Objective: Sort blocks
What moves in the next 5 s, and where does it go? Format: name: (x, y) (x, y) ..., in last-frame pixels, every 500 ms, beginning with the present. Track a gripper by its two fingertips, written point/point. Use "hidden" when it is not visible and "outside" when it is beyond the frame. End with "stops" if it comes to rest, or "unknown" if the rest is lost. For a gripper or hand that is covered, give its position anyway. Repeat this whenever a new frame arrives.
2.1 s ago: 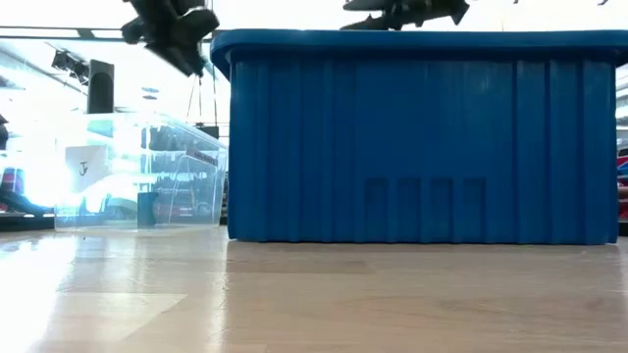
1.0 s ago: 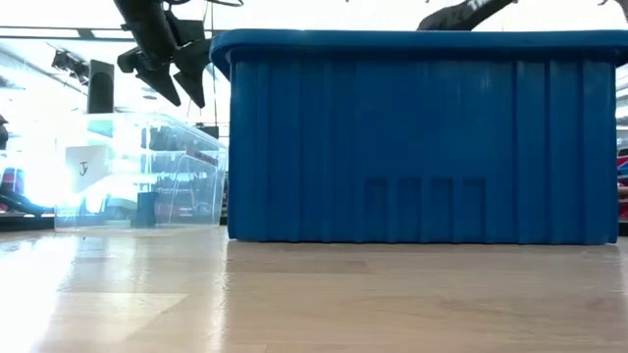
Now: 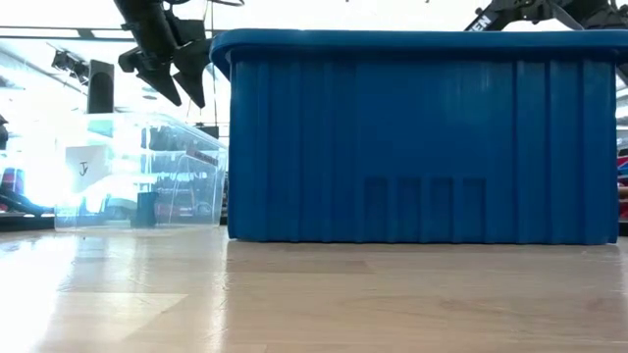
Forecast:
blue rectangular block: hidden hidden hidden hidden (331, 22) (317, 19) (258, 38) (191, 115) (171, 192) (151, 219) (151, 219)
robot's left gripper: (181, 105)/(204, 106) (198, 98)/(220, 97) (273, 48)/(289, 38) (319, 30)/(337, 34) (327, 29)/(343, 33) (327, 35)/(337, 35) (274, 53)/(284, 49) (177, 98)/(189, 96) (168, 105)/(190, 100) (182, 100)/(203, 94) (183, 100)/(204, 93)
robot's right gripper: (427, 219)/(430, 218) (410, 165)/(410, 165) (370, 81)/(370, 81) (341, 31)/(341, 31) (331, 19)/(331, 19) (328, 10)/(328, 15) (356, 25)/(358, 39) (378, 117)/(385, 122) (386, 167)/(395, 170) (395, 205)/(404, 205) (404, 223)/(412, 222)

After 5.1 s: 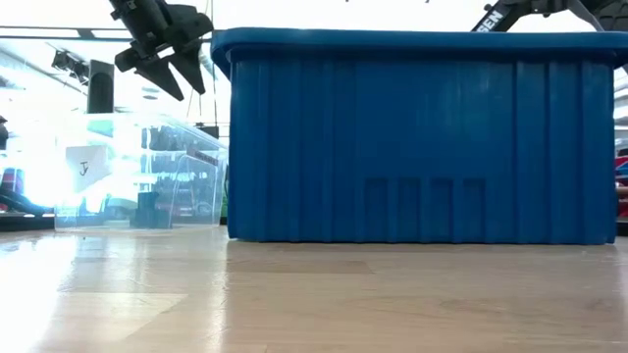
dark blue cylindrical block: hidden hidden hidden hidden hidden hidden hidden hidden (180, 141) (169, 222) (172, 223)
robot's left gripper: (183, 99)/(204, 93) (204, 85)/(224, 78) (298, 40)/(306, 37) (357, 38)/(365, 39) (368, 46)/(372, 47) (369, 43)/(371, 44) (336, 28)/(341, 28) (237, 51)/(244, 51) (175, 111)/(192, 112) (172, 115)/(199, 117) (174, 114)/(200, 116)
robot's right gripper: (402, 224)/(410, 223) (398, 211)/(402, 211) (372, 62)/(368, 74) (365, 50)/(359, 67) (363, 34)/(356, 54) (358, 24)/(350, 50) (372, 8)/(365, 29) (380, 86)/(384, 90) (370, 149)/(377, 150) (379, 190)/(384, 190) (370, 170)/(377, 171)

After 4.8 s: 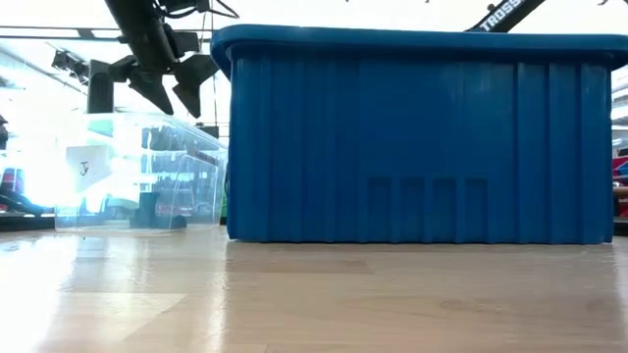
robot's left gripper: (173, 114)/(199, 117) (178, 112)/(203, 115) (179, 112)/(203, 115) (184, 110)/(208, 112) (186, 111)/(210, 112) (188, 110)/(212, 112) (220, 93)/(239, 92) (280, 27)/(292, 28) (315, 13)/(327, 31) (318, 2)/(331, 16) (310, 8)/(319, 14)
robot's right gripper: (385, 174)/(390, 174) (370, 198)/(380, 199) (389, 198)/(396, 199) (379, 200)/(387, 200) (390, 214)/(393, 213) (382, 212)/(384, 211) (375, 162)/(377, 162) (338, 73)/(337, 82) (320, 14)/(316, 28) (312, 3)/(308, 19) outside/(307, 20)

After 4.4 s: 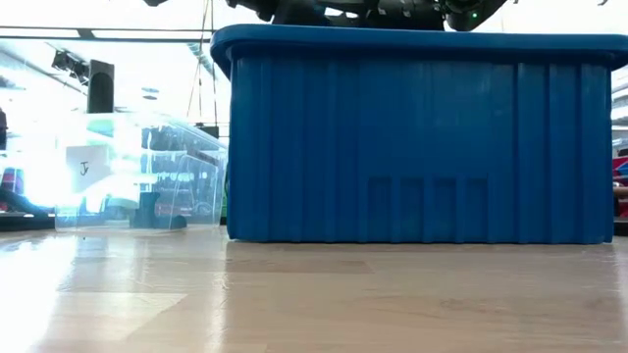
teal cuboid block: (314, 12) hidden hidden hidden hidden (175, 108) (134, 158) (93, 209) (84, 219) stops
robot's left gripper: (318, 5)/(331, 20) (316, 7)/(324, 16) (288, 10)/(301, 12) (278, 44)/(289, 46) (216, 54)/(225, 54) (184, 89)/(196, 89) (184, 87)/(205, 86) (186, 84)/(205, 85) (188, 85)/(205, 87) (205, 83)/(216, 88) (256, 34)/(267, 34)
robot's right gripper: (312, 2)/(309, 17) outside/(308, 18) outside/(327, 12) outside/(337, 23) (341, 12)/(338, 33) (371, 89)/(369, 92) (433, 167)/(427, 161) (475, 206)/(459, 197) (471, 197)/(464, 194) (430, 141)/(428, 140) (358, 55)/(359, 62)

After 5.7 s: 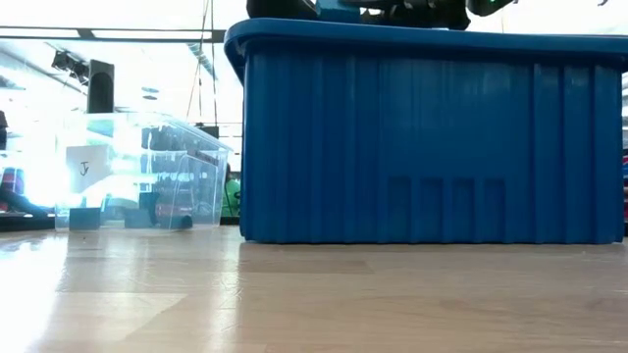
wide blue block: (338, 10) (336, 11) (337, 4) (316, 4) (236, 44) (214, 96) (206, 151) (198, 207) (196, 218) stops
robot's left gripper: (317, 7)/(322, 18) (320, 2)/(325, 11) outside (313, 0)/(320, 4) (241, 36)/(251, 36) (166, 94)/(177, 96) (151, 108)/(172, 114) (200, 89)/(221, 90) (222, 80)/(240, 81) (224, 83)/(241, 86) (225, 84)/(242, 86)
robot's right gripper: (338, 0)/(333, 16) outside/(333, 14) outside outside (359, 18)/(360, 42) (362, 48)/(365, 63) (388, 92)/(388, 100) (417, 117)/(411, 122) (439, 173)/(429, 168) (461, 217)/(451, 211) (452, 225)/(449, 224)

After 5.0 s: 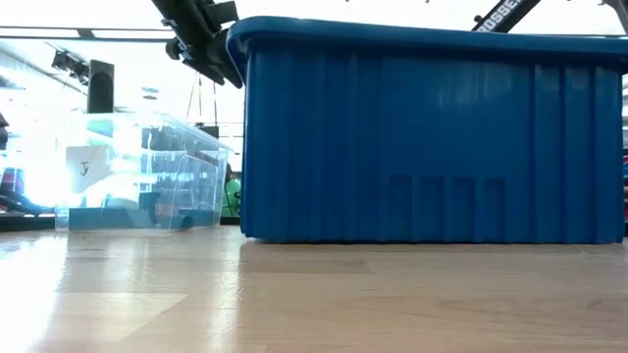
large blue plastic bin: (433, 131) (432, 133) (432, 133) (432, 133) (432, 133) (432, 133) (432, 133) (433, 133) (433, 133) (435, 133) (448, 131)
robot's left gripper: (225, 84)/(242, 86) (225, 84)/(242, 86) (229, 92)/(245, 95) (233, 94)/(249, 98) (236, 94)/(251, 97) (236, 95)/(252, 97) (236, 95)/(252, 97) (240, 91)/(258, 92) (256, 80)/(272, 78) stops
robot's right gripper: (452, 225)/(449, 224) (429, 189)/(428, 189) (442, 198)/(429, 195) (441, 219)/(428, 214) (430, 222)/(425, 220) (409, 214)/(400, 207) (403, 231)/(392, 226) (407, 229)/(403, 227) (391, 142)/(391, 142) (421, 196)/(434, 198) (425, 220)/(444, 220)

